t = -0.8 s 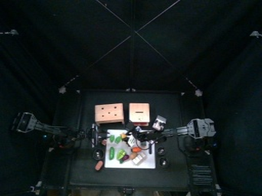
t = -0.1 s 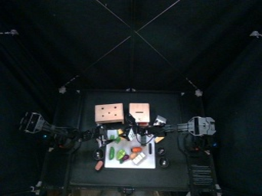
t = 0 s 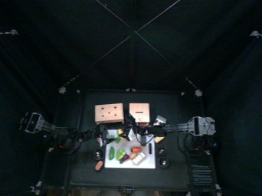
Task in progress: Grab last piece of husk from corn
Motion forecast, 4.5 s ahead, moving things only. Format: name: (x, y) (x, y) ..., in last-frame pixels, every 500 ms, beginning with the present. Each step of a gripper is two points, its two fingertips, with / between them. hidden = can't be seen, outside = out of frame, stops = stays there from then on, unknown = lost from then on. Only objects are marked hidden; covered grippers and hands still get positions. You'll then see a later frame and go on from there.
left gripper: (113, 129)/(116, 140) (117, 130)/(118, 140) (117, 130)/(118, 139) (117, 130)/(118, 137) (117, 130)/(118, 135) (118, 131)/(118, 133) (118, 131)/(119, 133) (118, 133)/(118, 135) stops

